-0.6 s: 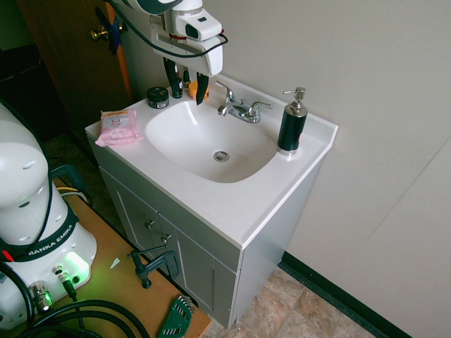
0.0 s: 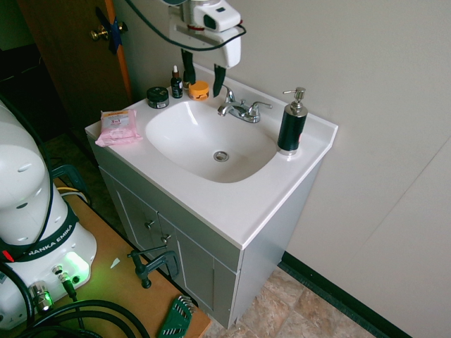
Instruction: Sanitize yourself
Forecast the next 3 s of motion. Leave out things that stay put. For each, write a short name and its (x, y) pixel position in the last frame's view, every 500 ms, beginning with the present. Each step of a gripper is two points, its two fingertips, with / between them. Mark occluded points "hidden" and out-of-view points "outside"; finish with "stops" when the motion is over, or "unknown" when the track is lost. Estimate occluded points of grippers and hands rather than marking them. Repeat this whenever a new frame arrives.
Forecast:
gripper: (224, 93)/(203, 81) (283, 83)/(263, 70) (300, 80)/(284, 69) (304, 84)/(297, 78) (306, 83)/(306, 83) (302, 88)/(302, 88) (300, 77)/(300, 77)

